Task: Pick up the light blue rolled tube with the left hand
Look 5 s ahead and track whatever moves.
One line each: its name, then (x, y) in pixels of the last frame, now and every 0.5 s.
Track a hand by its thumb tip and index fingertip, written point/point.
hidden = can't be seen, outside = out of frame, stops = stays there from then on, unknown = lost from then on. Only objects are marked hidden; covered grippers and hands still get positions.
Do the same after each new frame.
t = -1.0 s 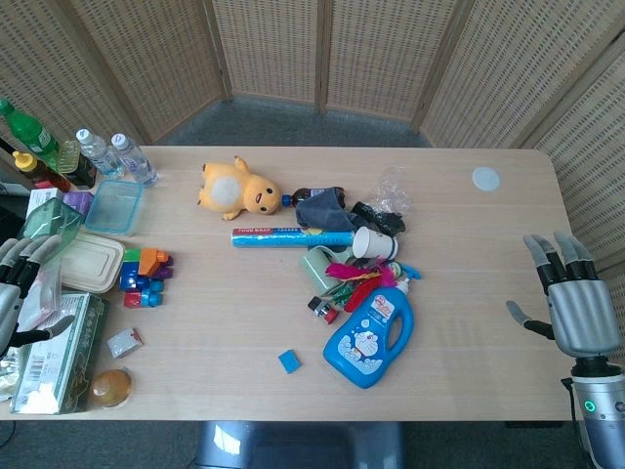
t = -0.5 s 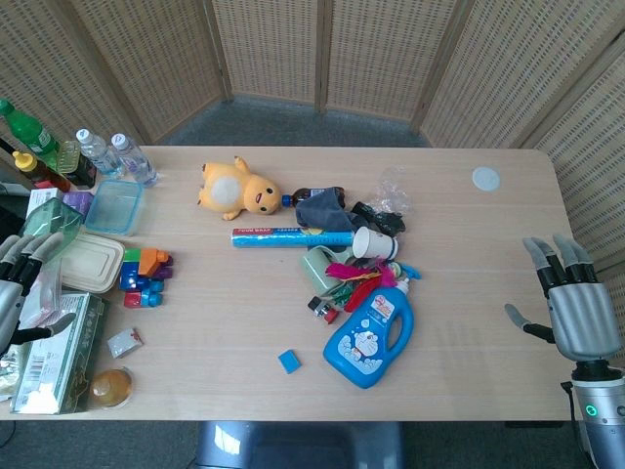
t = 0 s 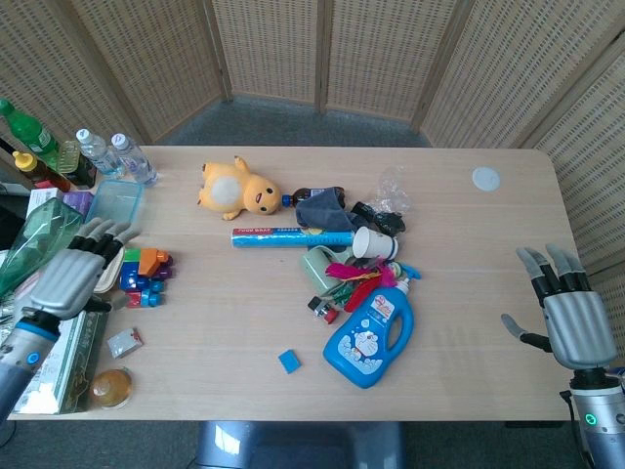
light blue rolled tube: (293, 237) (293, 237) (293, 237) (293, 237) (294, 236) (299, 243) (299, 244) (299, 245) (301, 248) (299, 237) (298, 219)
left robot hand: (129, 298)/(140, 231) (209, 271)/(227, 230) (239, 263)/(250, 223) (264, 262)/(272, 226) (265, 264)/(272, 227) (268, 271)/(279, 234) (265, 267)/(275, 231) (270, 273)/(276, 236) (274, 269)/(280, 240) (270, 256)/(279, 229) (269, 233)/(280, 209)
right robot hand: (503, 316)/(519, 250) (520, 322)/(541, 257) (530, 324)/(554, 258) (542, 325)/(570, 259) (546, 325)/(575, 259) (548, 326)/(579, 260) (548, 327)/(579, 260) (555, 329)/(588, 262) (563, 331)/(601, 265) (562, 330)/(599, 264) (554, 329)/(590, 263)

